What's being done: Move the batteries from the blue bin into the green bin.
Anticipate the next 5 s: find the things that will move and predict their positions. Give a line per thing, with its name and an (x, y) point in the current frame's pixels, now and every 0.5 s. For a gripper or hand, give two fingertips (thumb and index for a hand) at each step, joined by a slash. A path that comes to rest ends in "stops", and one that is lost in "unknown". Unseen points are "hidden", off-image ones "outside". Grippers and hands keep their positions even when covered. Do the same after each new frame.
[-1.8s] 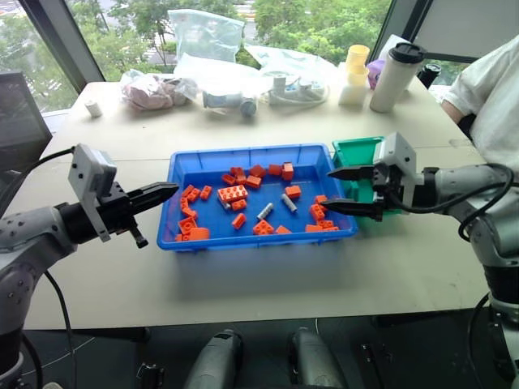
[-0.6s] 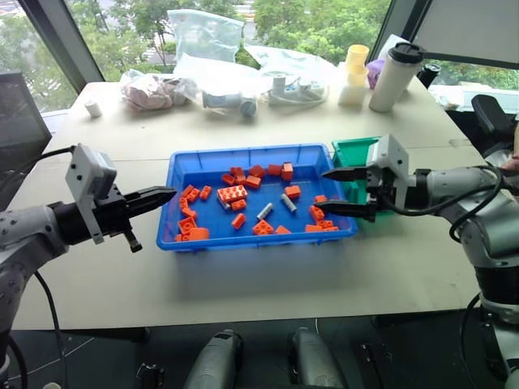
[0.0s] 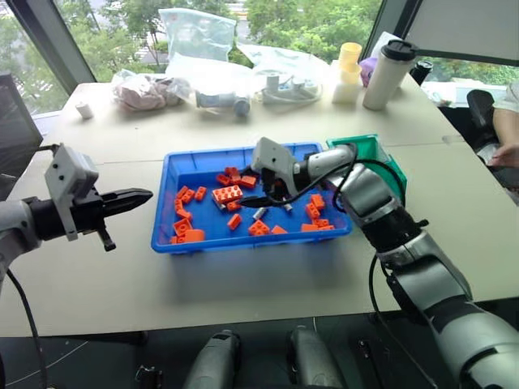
silver battery: (219, 202) (212, 203) (204, 206) (195, 209) (189, 214) (187, 215) (187, 215) (192, 220) (285, 143) hidden hidden
silver battery: (260, 211) (254, 211) (252, 211) (251, 211) (250, 211) (249, 211) hidden hidden (255, 211) stops
silver battery: (284, 203) (277, 202) (275, 202) (273, 202) (272, 202) (271, 202) hidden hidden (278, 202) stops
long orange brick: (227, 194) (221, 195) (214, 194) (207, 193) (206, 193) (205, 193) hidden (211, 189) (216, 190) stops
small orange brick: (234, 205) (227, 206) (215, 204) (203, 201) (200, 201) (200, 201) hidden hidden (209, 205) stops
square orange brick: (259, 229) (253, 229) (251, 230) (249, 230) (249, 230) (248, 230) (247, 230) (249, 230) (254, 229) stops
small orange brick: (279, 231) (273, 231) (271, 231) (269, 231) (268, 231) (268, 231) hidden hidden (274, 230) stops
left gripper: (153, 193)/(152, 195) (154, 197)/(153, 200) (156, 197)/(155, 201) (158, 198)/(157, 201) (149, 191)/(148, 194) (136, 183)/(135, 186) (131, 182)/(131, 184) (131, 177)/(131, 179) (155, 183)/(154, 186) (170, 183)/(169, 186) (180, 183)/(179, 186)
right gripper: (239, 173)/(237, 203) (226, 183)/(225, 203) (220, 184)/(220, 200) (214, 184)/(215, 198) (207, 183)/(204, 203) (192, 191)/(187, 215) (181, 205)/(179, 224) (189, 216)/(189, 223) (285, 143)/(284, 147) (333, 140)/(319, 153) (332, 146)/(310, 168)
hand on the left: (492, 159)/(491, 165) (483, 144)/(485, 154) (484, 145)/(481, 153) (486, 146)/(477, 152) (486, 150)/(473, 152) (482, 151)/(470, 151) (475, 148)/(469, 152) (470, 148)/(473, 154) (483, 151)/(483, 156) (484, 147)/(485, 154) (486, 148)/(487, 156)

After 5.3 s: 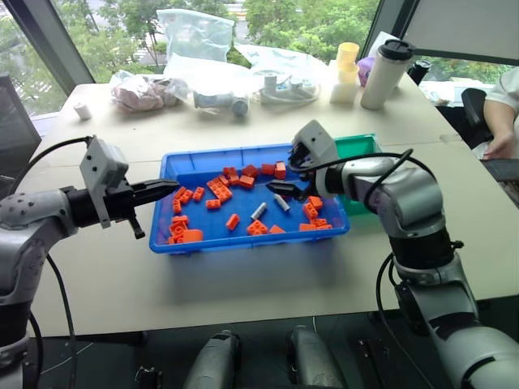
silver battery: (259, 211) (257, 211) (256, 211) (290, 195) (333, 174) (364, 161) (358, 170) (353, 178) (351, 182) (354, 182) (347, 180)
silver battery: (281, 203) hidden hidden hidden hidden (274, 202) (277, 202) (279, 202) (286, 187) (301, 149) (354, 173)
square orange brick: (257, 229) (255, 229) (252, 230) (251, 231) (250, 231) (247, 231) (249, 231) (251, 231) (253, 231) (255, 231) (250, 231)
left gripper: (180, 183)/(179, 186) (183, 186)/(182, 189) (182, 187)/(181, 190) (185, 186)/(184, 189) (189, 184)/(188, 187) (195, 182)/(194, 185) stops
right gripper: (288, 159)/(265, 185) (271, 199)/(261, 222) (265, 203)/(258, 227) (298, 190)/(292, 209) (340, 174)/(336, 185) (371, 164)/(368, 169) (338, 177)/(329, 187) (304, 189)/(290, 206) (292, 182)/(280, 197) (305, 151)/(302, 156) (352, 168)/(347, 172)
hand on the left: (488, 153)/(488, 160) (478, 151)/(480, 158) (474, 151)/(481, 160) (472, 146)/(480, 155) (472, 141)/(477, 149) (468, 136)/(472, 143) (472, 129)/(471, 137) (477, 123)/(470, 131) (479, 119)/(470, 126) (483, 119)/(474, 126) (480, 128)/(471, 138)

